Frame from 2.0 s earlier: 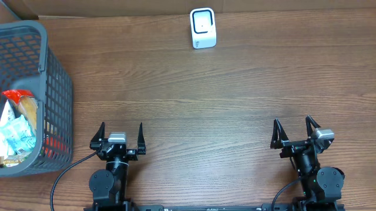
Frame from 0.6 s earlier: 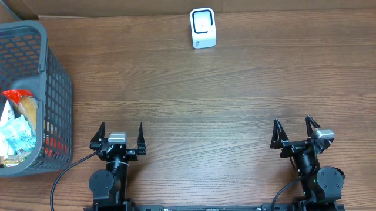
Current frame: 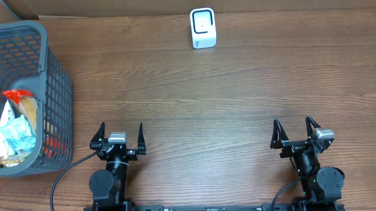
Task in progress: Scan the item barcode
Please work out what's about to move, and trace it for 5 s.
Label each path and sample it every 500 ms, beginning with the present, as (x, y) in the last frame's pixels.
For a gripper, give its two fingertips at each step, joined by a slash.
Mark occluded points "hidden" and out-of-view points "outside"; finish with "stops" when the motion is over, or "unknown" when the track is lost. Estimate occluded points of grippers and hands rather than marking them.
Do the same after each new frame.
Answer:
left gripper: (103, 122)/(141, 123) (104, 122)/(142, 123) (107, 115)/(146, 119) (139, 85)/(140, 104) (142, 46)/(133, 68) (76, 29)/(77, 55) (14, 42)/(21, 60) outside outside outside (29, 87)/(38, 98)

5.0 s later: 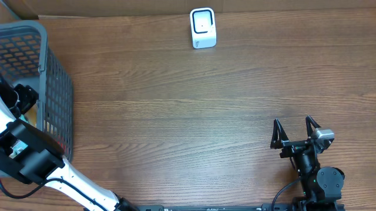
orange-ended spaghetti pack: (34, 121) (35, 121) (36, 120) (26, 108) (15, 86) (72, 49) (135, 61) (182, 85) (191, 94) (194, 96) (194, 96)
teal packet: (18, 135) (18, 135) (18, 135) (22, 134) (29, 132) hidden hidden (29, 132) stops
left gripper: (29, 87)/(38, 98) (34, 104)/(25, 117) (35, 104)/(26, 116) (29, 94)/(19, 106) (21, 72)/(12, 85) (89, 41)/(72, 52) (149, 59)/(132, 66) (191, 84)/(175, 87) (204, 76)/(197, 86) (184, 51)/(186, 72) outside

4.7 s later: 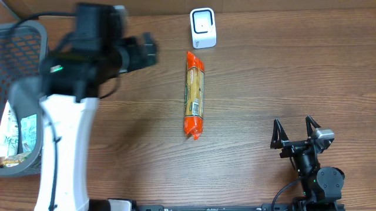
teal packet: (29, 132) (29, 132) (29, 132) hidden hidden hidden hidden (40, 52) (92, 43) (141, 77) (176, 102)
left gripper: (153, 36)/(156, 61) outside outside outside outside (35, 113)/(26, 128) (34, 92)/(25, 105) (46, 40)/(37, 54) (99, 37)/(97, 53) (146, 67)/(143, 79) (178, 76)/(175, 89)

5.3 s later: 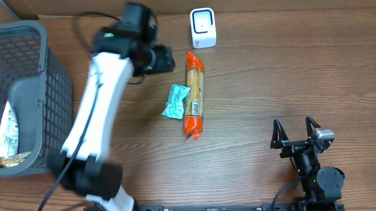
white tube with gold cap: (8, 132) (8, 132) (8, 132) (8, 132) hidden hidden hidden (16, 126) (20, 108) (17, 87) (44, 74)
left gripper: (171, 50)/(173, 69) (54, 70)/(63, 86) (21, 84)/(33, 97) (21, 86)/(32, 104) (29, 105)/(34, 121) (24, 110)/(30, 126) (20, 114)/(27, 130) (17, 116)/(27, 124) (14, 109)/(27, 105) (14, 90)/(30, 84) (39, 81)/(55, 75)

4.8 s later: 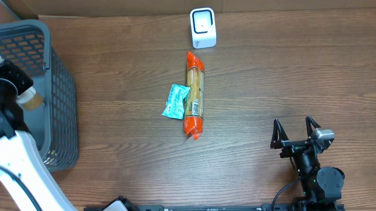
white tube with gold cap: (17, 80) (84, 66) (137, 82) (160, 93) (165, 97) (167, 99) stops
green and yellow pouch: hidden (25, 158) (25, 158) (25, 158) (25, 158) (25, 158) (25, 158) hidden hidden (8, 129) (3, 82)
grey plastic basket: (33, 98) (33, 98) (33, 98) (33, 98) (33, 98) (33, 98) (33, 98) (34, 106) stops
left gripper: (12, 83)/(28, 76) (79, 77)/(96, 73) (132, 83)/(146, 81) (122, 81)/(133, 84) (71, 71)/(80, 82) outside (34, 121)/(27, 139) (41, 138)/(36, 154) (42, 147)/(39, 159) (19, 126)/(17, 141) (2, 73)/(0, 86)

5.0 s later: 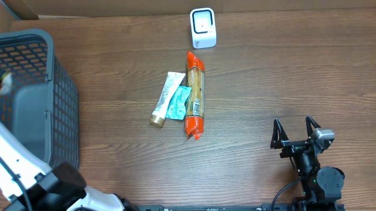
green and yellow pouch: (3, 82) (94, 40) (170, 67) (213, 84) (213, 95) (213, 101) stops
left gripper: (2, 73)/(0, 86) (94, 36)/(98, 59) (171, 62)/(169, 81) (217, 81)/(213, 98) (218, 77)/(214, 97) (175, 73)/(177, 96) (121, 75)/(129, 100) (124, 83)/(131, 108) stops
right gripper: (276, 119)/(308, 115) (276, 119)/(308, 115) (276, 119)/(308, 115) (276, 119)/(308, 115) (276, 119)/(308, 115) (276, 119)/(308, 115) (276, 119)/(308, 115) (276, 119)/(308, 115) (276, 119)/(308, 115) (275, 119)/(308, 115) (274, 112)/(306, 107)

